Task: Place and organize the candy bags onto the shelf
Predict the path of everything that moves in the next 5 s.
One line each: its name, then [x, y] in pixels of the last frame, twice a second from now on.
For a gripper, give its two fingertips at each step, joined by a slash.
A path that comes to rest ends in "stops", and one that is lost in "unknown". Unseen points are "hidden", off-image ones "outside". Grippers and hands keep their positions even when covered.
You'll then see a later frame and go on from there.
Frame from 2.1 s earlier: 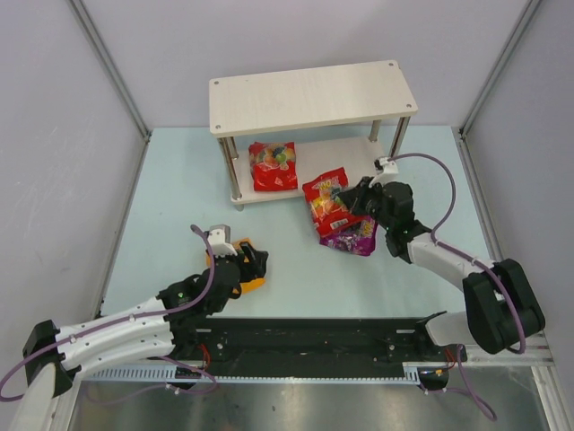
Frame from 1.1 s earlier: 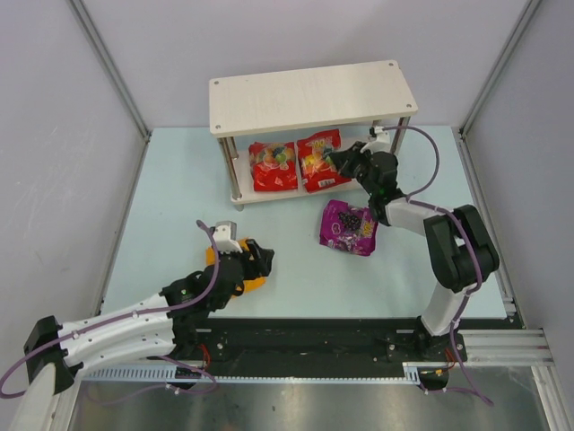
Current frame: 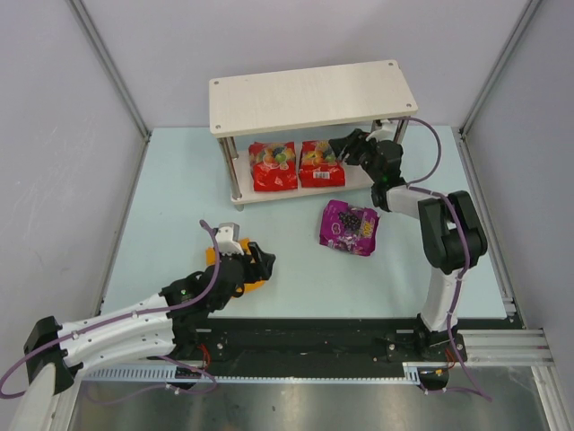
purple candy bag: [349, 228] [349, 228] [349, 228] [349, 228] [349, 228] [338, 235] [319, 247] [307, 255] [307, 255] [307, 255] [311, 252]
robot's left gripper: [252, 256]/[273, 255] [250, 257]/[271, 256] [248, 257]/[269, 256] [253, 259]/[274, 258] [256, 258]/[276, 256] [256, 259]/[277, 258] [262, 262]/[283, 261] [274, 263]/[295, 263] stops
robot's right gripper: [332, 140]/[344, 142] [337, 147]/[352, 152] [345, 174]/[364, 182] [369, 200]/[387, 213] [373, 206]/[381, 212] [361, 213]/[368, 216] [341, 239]/[346, 240] [334, 251]/[346, 253] [337, 244]/[352, 246] [326, 247]/[341, 246] [325, 253]/[327, 253]

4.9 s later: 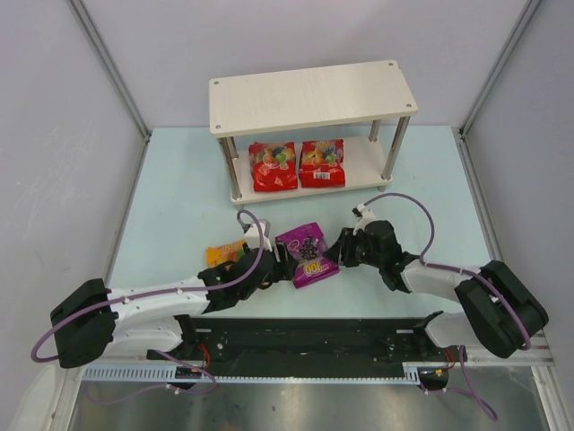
purple candy bag: [307, 255] [333, 238] [348, 241] [339, 234] [324, 238] [312, 250] [311, 251] [311, 251] [314, 248] [353, 242] [354, 237]
robot's left gripper: [277, 260]/[297, 260] [277, 260]/[297, 259] [275, 258]/[295, 258] [269, 259]/[289, 258] [254, 261]/[274, 259] [250, 262]/[270, 260] [252, 263]/[273, 261] [260, 262]/[281, 261] stops
robot's right gripper: [324, 254]/[329, 253] [342, 237]/[342, 237] [359, 232]/[359, 232] [339, 240]/[339, 240] [304, 255]/[310, 250] [286, 247]/[302, 237] [339, 232]/[355, 232] [325, 241]/[339, 241] [329, 241]/[329, 241] [369, 219]/[369, 219] [347, 233]/[347, 233]

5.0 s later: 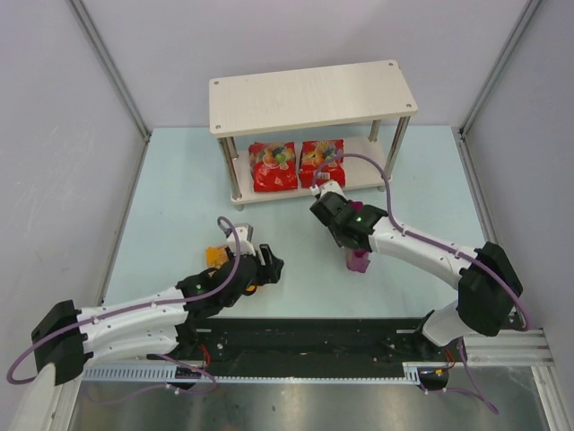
purple candy bag: [357, 236] [332, 244] [324, 251] [324, 251] [325, 250] [332, 253] [341, 264] [342, 269] stops
robot's left gripper: [261, 261]/[282, 261] [258, 262]/[279, 261] [262, 262]/[280, 262] [302, 274]/[302, 274] [335, 283]/[335, 283] [322, 280]/[322, 280] [310, 269]/[310, 269] [323, 232]/[323, 232] [304, 248]/[304, 248] [348, 281]/[348, 281] [362, 294]/[362, 294]
robot's right gripper: [349, 232]/[349, 232] [298, 251]/[313, 243] [343, 215]/[345, 215] [312, 222]/[312, 222] [297, 235]/[297, 235] [313, 228]/[313, 228] [336, 237]/[336, 237] [329, 255]/[329, 255] [347, 233]/[350, 233] [333, 233]/[333, 233] [330, 237]/[330, 237]

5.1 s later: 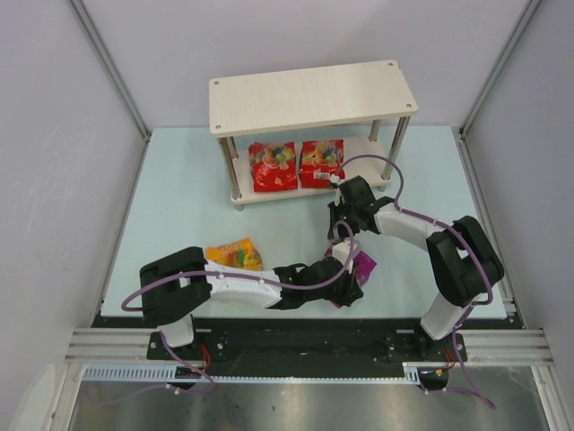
purple candy bag: [340, 272] [342, 271] [341, 266] [330, 259] [318, 258] [318, 258] [318, 258] [318, 258] [318, 258] [318, 253] [319, 224]
robot's left gripper: [362, 294]/[362, 294] [355, 300]/[355, 300] [333, 296]/[333, 296] [303, 265]/[303, 265] [289, 233]/[289, 233] [274, 255]/[290, 255] [282, 267]/[299, 268] [290, 264]/[308, 264] [299, 267]/[310, 267] [309, 267]/[309, 267] [320, 239]/[320, 239]
robot's right gripper: [330, 236]/[330, 236] [330, 238]/[330, 238] [337, 242]/[337, 242] [341, 246]/[341, 246] [340, 253]/[343, 252] [339, 252]/[356, 251] [330, 247]/[346, 247] [331, 256]/[345, 256] [328, 258]/[337, 258] [330, 256]/[330, 256] [334, 223]/[334, 223]

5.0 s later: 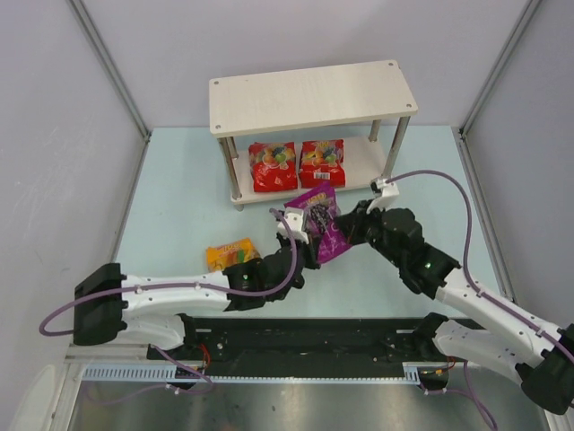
purple candy bag: [319, 223] [321, 160] [339, 101] [352, 72] [352, 77] stops
robot's left gripper: [321, 236]/[321, 236] [326, 165]/[326, 165] [339, 103]/[339, 103] [342, 75]/[342, 75] [340, 76]/[340, 76] [338, 81]/[338, 81] [326, 79]/[334, 79] [275, 68]/[306, 68] [224, 142]/[256, 140] [198, 220]/[225, 210] [197, 258]/[221, 243]
robot's right gripper: [334, 219]/[334, 219] [340, 155]/[340, 155] [357, 97]/[357, 97] [368, 64]/[368, 64] [366, 67]/[366, 67] [366, 68]/[366, 68] [365, 69]/[365, 69] [362, 66]/[369, 68] [385, 60]/[400, 64] [297, 159]/[315, 151] [257, 259]/[276, 251]

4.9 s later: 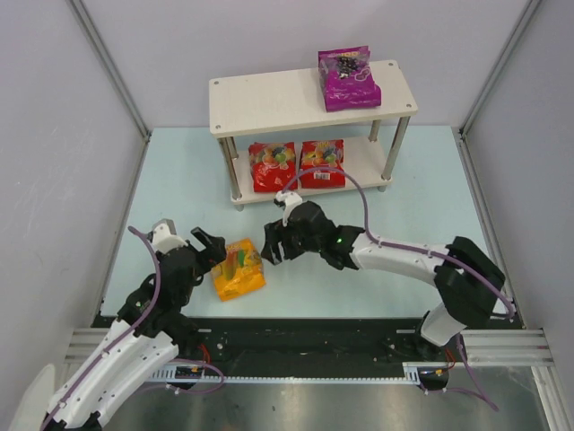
orange candy bag: [236, 268] [236, 268] [236, 268] [236, 267] [236, 267] [236, 268] [237, 268] [251, 259] [267, 178] [281, 106] [289, 84]
robot's left gripper: [197, 253]/[221, 239] [203, 274]/[225, 258] [215, 281]/[233, 269] [227, 271]/[231, 268] [229, 270]/[234, 266] [223, 272]/[233, 264] [226, 270]/[233, 265] [238, 266]/[245, 264] [262, 183]/[268, 183] [277, 103]/[280, 103] [281, 73]/[281, 73]
robot's right gripper: [263, 253]/[281, 244] [241, 267]/[259, 259] [246, 268]/[247, 267] [244, 265]/[254, 262] [244, 267]/[257, 262] [244, 264]/[244, 264] [245, 265]/[245, 265] [261, 265]/[261, 265] [286, 174]/[286, 174] [300, 91]/[300, 91] [305, 80]/[305, 80]

